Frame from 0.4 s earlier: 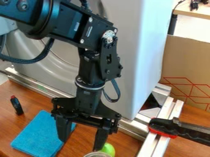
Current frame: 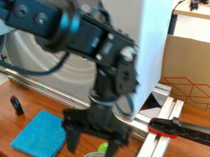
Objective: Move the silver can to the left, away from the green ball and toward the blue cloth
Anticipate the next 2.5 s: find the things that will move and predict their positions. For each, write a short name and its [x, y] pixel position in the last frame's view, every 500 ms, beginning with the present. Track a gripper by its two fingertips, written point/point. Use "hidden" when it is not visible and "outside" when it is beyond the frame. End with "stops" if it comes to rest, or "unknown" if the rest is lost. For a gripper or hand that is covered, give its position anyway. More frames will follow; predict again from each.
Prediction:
silver can: [97, 156] hidden hidden hidden hidden [62, 149]
black robot gripper: [72, 153]/[107, 156] outside outside outside outside [53, 140]/[84, 147]

